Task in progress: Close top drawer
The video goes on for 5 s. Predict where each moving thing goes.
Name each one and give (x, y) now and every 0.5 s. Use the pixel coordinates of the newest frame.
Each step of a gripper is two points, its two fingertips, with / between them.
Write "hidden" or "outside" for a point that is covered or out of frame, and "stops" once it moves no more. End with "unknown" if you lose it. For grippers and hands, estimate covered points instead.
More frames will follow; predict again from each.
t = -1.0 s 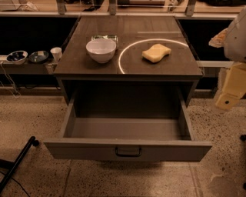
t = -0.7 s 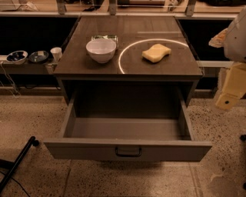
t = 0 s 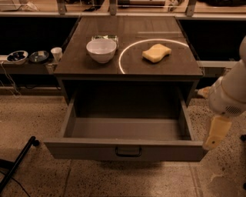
grey top drawer with black handle: (128, 123) (128, 123) (128, 123) (128, 123) (128, 123) (128, 123) (128, 121) (128, 118) (128, 115) (128, 114) (128, 111)
robot gripper with yellow fingers: (198, 92)/(205, 150) (197, 104)/(207, 161) (196, 115)/(209, 172) (195, 131)/(207, 176) (195, 157)/(198, 165) (182, 162)/(184, 168) (173, 158)/(174, 163) (165, 149)/(166, 154) (157, 141)/(158, 145) (156, 139)/(157, 143) (153, 133)/(154, 137)

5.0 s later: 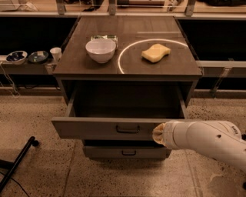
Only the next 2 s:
grey top drawer with black handle: (128, 111) (128, 106) (128, 101) (128, 97) (128, 97)
robot gripper with yellow fingers: (153, 133)/(154, 137) (149, 119)/(149, 124) (143, 105)/(143, 109) (141, 98)/(141, 102) (141, 98)/(141, 102)

